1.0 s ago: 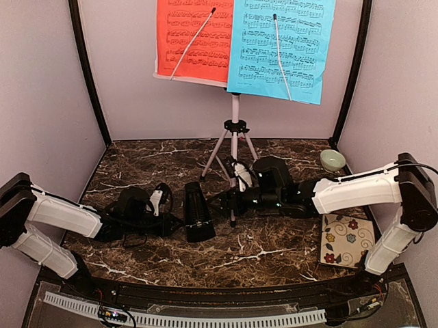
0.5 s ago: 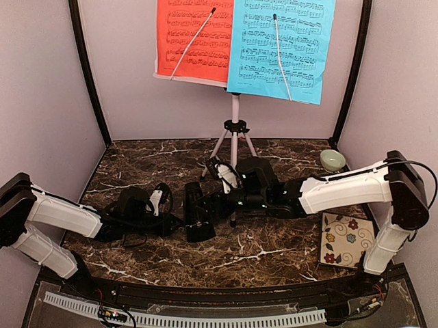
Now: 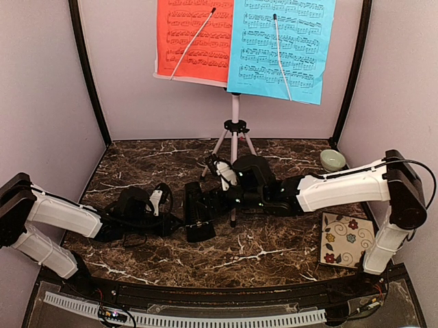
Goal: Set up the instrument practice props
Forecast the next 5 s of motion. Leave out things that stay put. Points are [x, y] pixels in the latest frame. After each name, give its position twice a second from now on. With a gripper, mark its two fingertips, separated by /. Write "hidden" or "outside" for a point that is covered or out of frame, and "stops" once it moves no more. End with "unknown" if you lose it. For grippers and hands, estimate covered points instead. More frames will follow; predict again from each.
robot's left gripper: [176, 222]/[182, 223] [176, 222]/[182, 223] [176, 222]/[182, 223] [177, 219]/[183, 221] [176, 219]/[183, 221] [176, 220]/[182, 221] [175, 220]/[182, 221] [154, 202]/[161, 201] [132, 170]/[145, 168] [135, 171]/[156, 168] [134, 191]/[156, 187]
robot's right gripper: [194, 201]/[210, 192] [193, 200]/[209, 192] [194, 197]/[206, 192] [201, 200]/[210, 196] [199, 205]/[214, 196] [200, 203]/[216, 194] [231, 195]/[245, 190] [270, 173]/[285, 171] [274, 171]/[293, 169] [285, 169]/[305, 170] [299, 185]/[318, 191]

